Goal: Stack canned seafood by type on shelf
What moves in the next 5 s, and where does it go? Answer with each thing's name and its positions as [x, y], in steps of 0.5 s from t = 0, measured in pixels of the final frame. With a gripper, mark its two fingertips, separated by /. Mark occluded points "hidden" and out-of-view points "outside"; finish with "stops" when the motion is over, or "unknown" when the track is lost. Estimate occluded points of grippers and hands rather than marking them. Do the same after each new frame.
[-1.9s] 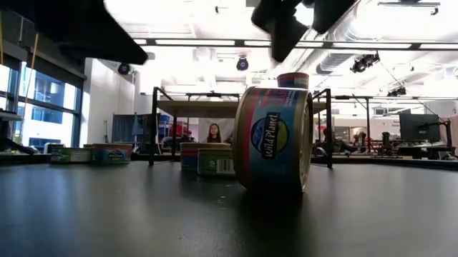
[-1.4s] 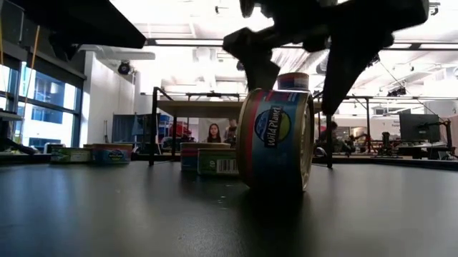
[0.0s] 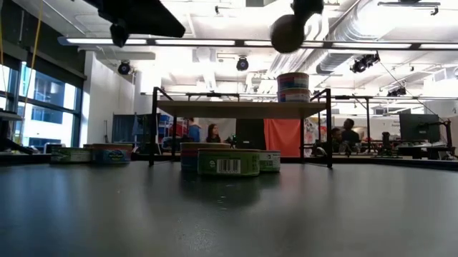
blue Wild Planet can: [288, 34] [292, 58] [292, 68] [290, 68] stops
left gripper: [182, 36]/[184, 30] [187, 45]/[189, 40] [186, 47]/[188, 41] [186, 47]/[188, 41] [186, 47]/[188, 41] [186, 47]/[188, 41] [186, 47]/[188, 41] [186, 48]/[188, 42] outside outside [200, 87]/[203, 84]
right gripper: [292, 30]/[296, 31] [295, 55]/[298, 56] [295, 64]/[298, 66] [295, 65]/[298, 67] [296, 67]/[298, 68] [296, 67]/[299, 69] [296, 67]/[299, 69] [297, 65]/[299, 67] outside outside [414, 49]/[439, 27]

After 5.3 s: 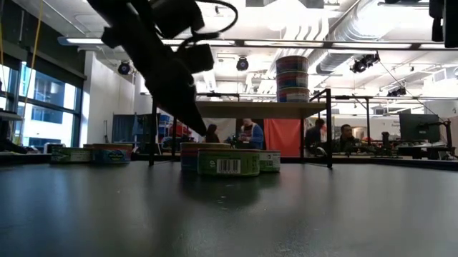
blue can with pink stripes: [205, 158] [199, 158] [144, 160] [111, 162] [111, 162] [138, 162] [210, 163] [273, 164] [270, 164] [252, 165] [240, 164]
left gripper: [203, 136]/[206, 132] [192, 145]/[196, 143] [181, 126]/[184, 121] [228, 98]/[231, 92] [176, 59]/[180, 54] [96, 105]/[101, 100] [145, 137]/[151, 132] [201, 80]/[205, 75] [214, 94]/[220, 87] [215, 134]/[221, 129] [205, 133]/[211, 129]
right gripper: outside outside outside outside outside outside [381, 84]/[397, 95] [341, 100]/[347, 103] [276, 107]/[282, 109] [260, 72]/[265, 74] [270, 39]/[276, 41]

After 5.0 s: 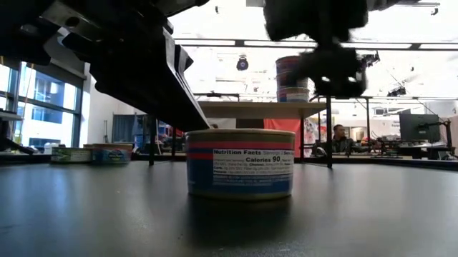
blue can with pink stripes: [240, 164] [232, 164] [224, 164] [204, 156] [165, 137] [170, 138] [178, 139] [185, 128] [188, 99] [191, 70] [223, 42]
left gripper: [205, 133]/[211, 129] [195, 134]/[202, 129] [186, 134]/[192, 129] [162, 140]/[169, 135] [119, 155]/[125, 150] [80, 116]/[86, 111] [47, 68]/[53, 62] outside outside outside outside
right gripper: [270, 39]/[276, 41] [272, 84]/[277, 87] [273, 129]/[278, 133] [258, 137]/[264, 142] [220, 89]/[226, 95] outside [183, 59]/[205, 63] [186, 93]/[227, 95] [190, 75]/[217, 78] [193, 58]/[207, 61] [225, 38]/[230, 41]

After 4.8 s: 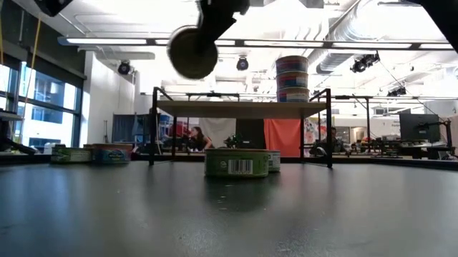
blue can with pink stripes: [192, 52] [270, 28] [301, 38] [291, 46] stops
left gripper: outside outside [188, 4]/[190, 0] [192, 21]/[195, 14] [191, 24]/[194, 16] [191, 25]/[194, 18] [190, 26]/[193, 19] outside [114, 66]/[117, 63] [101, 121]/[104, 121] [104, 136]/[108, 136]
right gripper: [195, 47]/[201, 51] [269, 24]/[273, 26] [301, 35]/[304, 37] [295, 47]/[298, 49] [295, 47]/[298, 49] [293, 46]/[296, 47] [290, 42]/[293, 43] [284, 33]/[287, 34] outside [318, 21]/[321, 22] [310, 13]/[313, 15]

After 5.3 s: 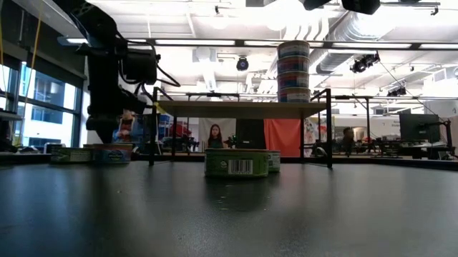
blue Wild Planet can: [112, 154] [102, 154] [98, 155] [117, 157] [242, 162] [301, 165] [308, 165] [308, 165] [304, 165] [298, 162] [287, 154]
left gripper: [106, 145]/[110, 145] [95, 145]/[99, 145] [90, 143]/[95, 143] [109, 142]/[115, 140] [239, 138]/[245, 134] [280, 109]/[284, 104] [280, 111]/[285, 105] [270, 133]/[276, 128] [262, 132]/[269, 126] [254, 132]/[260, 126] [216, 119]/[222, 113]
right gripper: [305, 8]/[309, 10] [313, 1]/[318, 4] outside outside outside outside [434, 112]/[442, 118] [384, 147]/[392, 152] [364, 170]/[375, 176] [343, 140]/[351, 145] [313, 99]/[321, 103]

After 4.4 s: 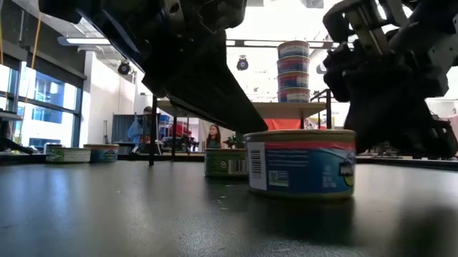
blue Wild Planet can: [300, 164] [289, 156] [278, 147] [270, 140] [271, 140] [253, 96] [243, 25] [284, 13] [291, 18] [288, 28] [287, 24]
left gripper: [261, 134]/[268, 128] [223, 122]/[229, 115] [185, 109]/[191, 102] [151, 91]/[157, 82] [131, 48]/[139, 38] [128, 23]/[133, 16] outside outside outside outside outside
right gripper: [349, 148]/[357, 153] [319, 107]/[327, 112] [289, 66]/[297, 70] [265, 46]/[280, 51] [264, 107]/[311, 117] [251, 71]/[272, 75] [242, 13]/[252, 14] [283, 6]/[288, 8] [290, 14]/[293, 16] [288, 26]/[290, 28] [287, 19]/[289, 21]

